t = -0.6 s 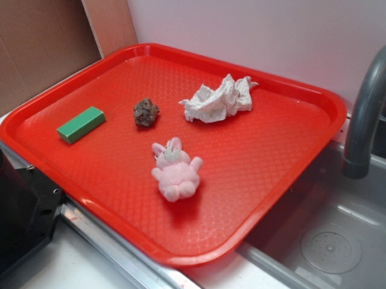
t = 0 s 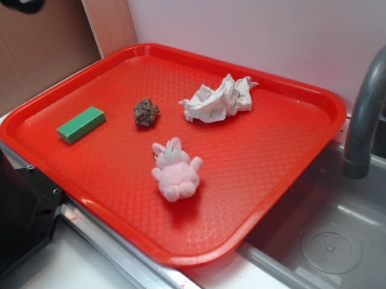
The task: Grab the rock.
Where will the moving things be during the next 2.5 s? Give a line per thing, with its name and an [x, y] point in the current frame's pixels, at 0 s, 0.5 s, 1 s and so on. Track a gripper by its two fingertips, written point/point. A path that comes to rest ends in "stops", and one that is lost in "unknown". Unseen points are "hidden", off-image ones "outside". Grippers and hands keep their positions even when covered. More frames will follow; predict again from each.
black robot gripper: outside outside [84, 58]/[119, 69] [119, 91]/[151, 105] [128, 108]/[158, 121] [133, 111]/[161, 121]

